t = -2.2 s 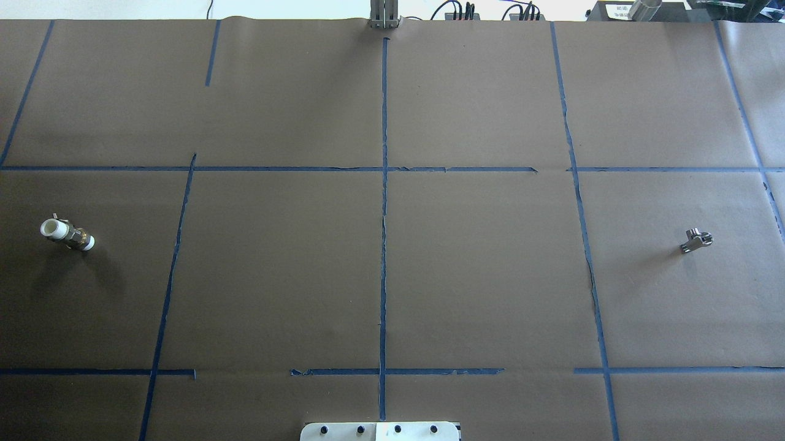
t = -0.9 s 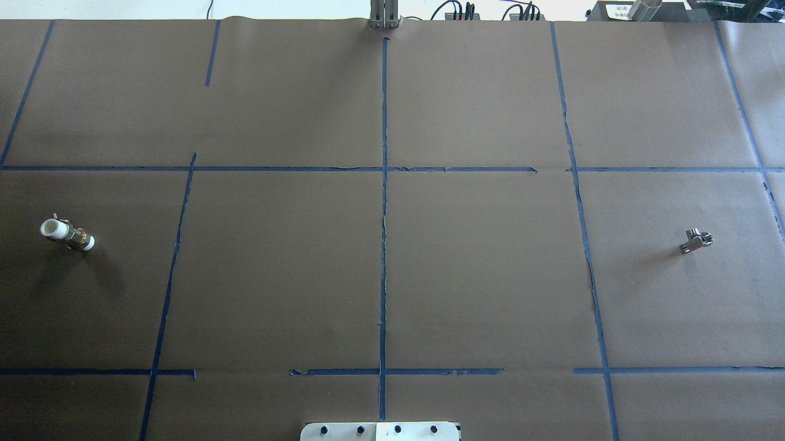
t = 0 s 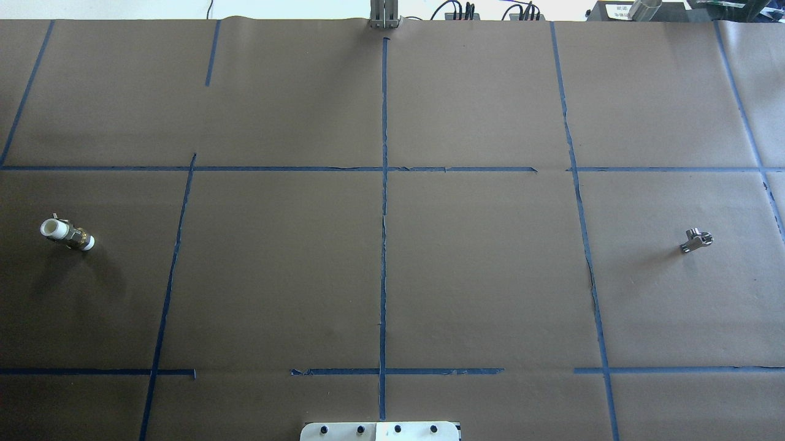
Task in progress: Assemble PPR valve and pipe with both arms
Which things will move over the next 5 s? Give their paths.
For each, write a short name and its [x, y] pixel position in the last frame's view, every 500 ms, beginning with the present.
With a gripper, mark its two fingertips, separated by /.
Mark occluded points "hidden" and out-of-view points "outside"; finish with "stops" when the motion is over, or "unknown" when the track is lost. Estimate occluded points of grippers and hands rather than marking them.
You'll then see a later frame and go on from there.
white and brass PPR valve: [69, 234] [69, 234] [69, 234] [69, 234] [71, 233] [94, 217] [171, 211] [275, 225] [365, 239] [385, 239] [385, 240]
robot's left gripper: outside/[16, 184] [25, 218]/[72, 220] [34, 230]/[81, 232] [36, 231]/[80, 234] [50, 233]/[73, 234] [64, 223]/[82, 223] [152, 196]/[172, 193] [277, 229]/[296, 224] [359, 238]/[378, 233] [379, 240]/[397, 235] [379, 242]/[397, 238]

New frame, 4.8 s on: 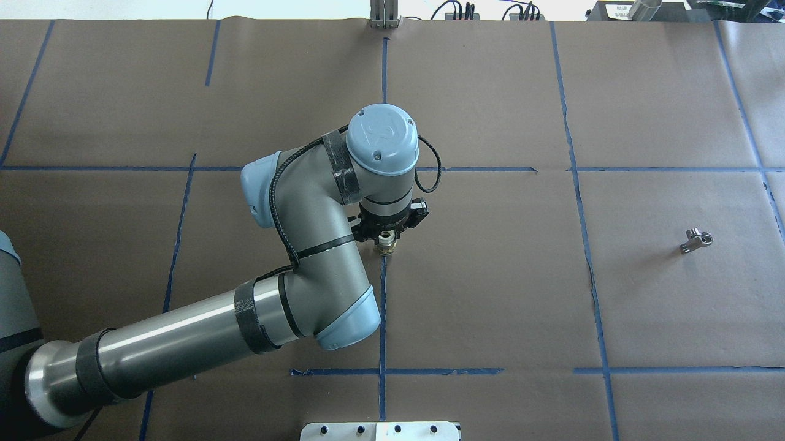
robot's left gripper: [380, 242]/[397, 237] [363, 241]/[404, 230] [283, 222]/[334, 219] [129, 169]/[177, 181] outside outside stops
robot's right gripper: outside outside outside outside outside [754, 187]/outside [689, 220]/[730, 223] [666, 242]/[705, 240] [670, 246]/[705, 244] [672, 245]/[707, 241] [679, 244]/[706, 242]

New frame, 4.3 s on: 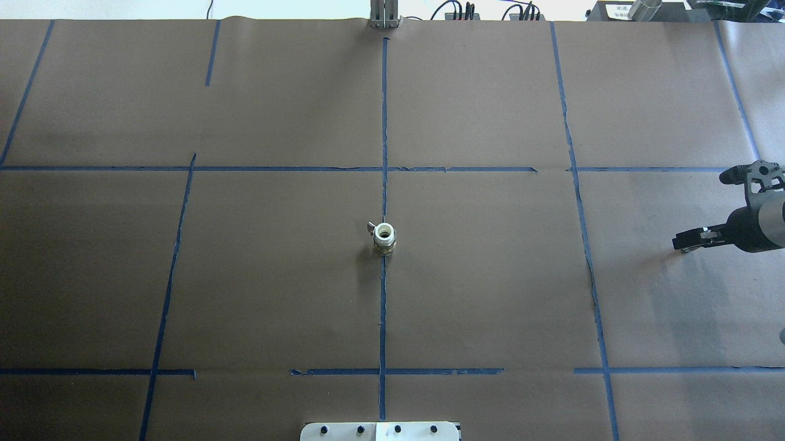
chrome pipe fitting: [697, 240] [698, 240] [698, 239] [690, 228] [634, 189] [521, 177] [437, 187] [394, 192] hidden hidden hidden
robot's right gripper: [671, 245]/[706, 242] [674, 245]/[709, 241] [687, 243]/[700, 242] [683, 232]/[696, 231] [627, 182]/[642, 183] [507, 175]/[523, 180] [420, 188]/[435, 195] [376, 191]/[390, 200] [381, 211]/[394, 219] [378, 221]/[392, 228] [376, 222]/[389, 230]

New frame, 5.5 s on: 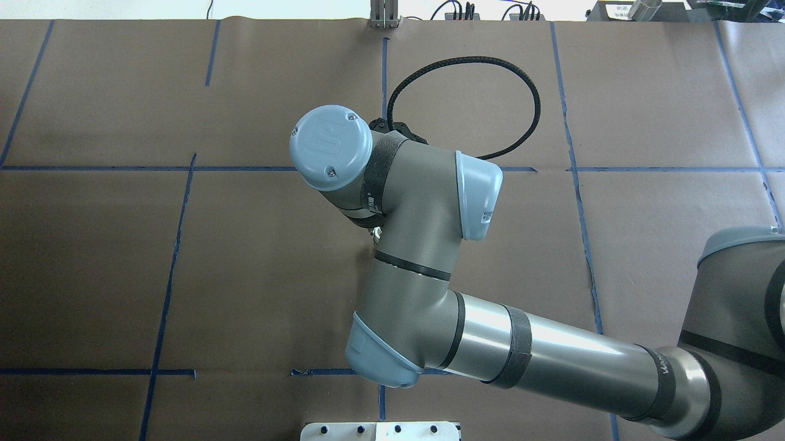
robot's right gripper: [377, 220]/[390, 227] [377, 221]/[390, 229] [377, 222]/[390, 229] [377, 223]/[390, 230] [376, 223]/[390, 231] [374, 221]/[387, 228] [376, 224]/[389, 231] [371, 224]/[394, 236] [360, 206]/[406, 226] [430, 159]/[479, 168] [559, 112]/[609, 111]

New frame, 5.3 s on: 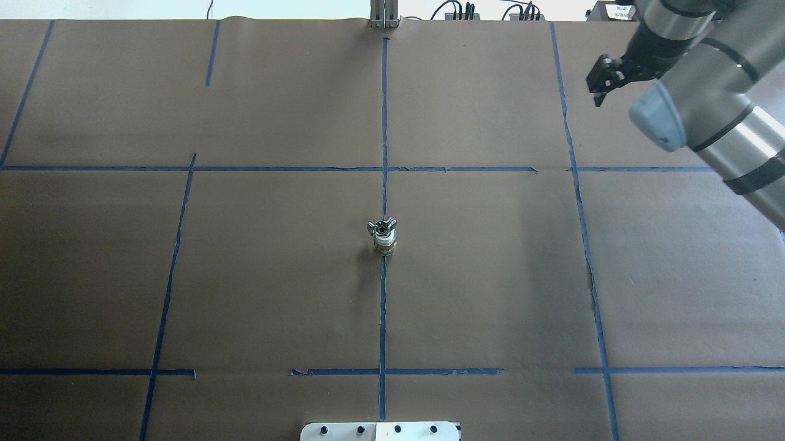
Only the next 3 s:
robot's right gripper: [642, 103]/[692, 96] [775, 132]/outside outside outside stops

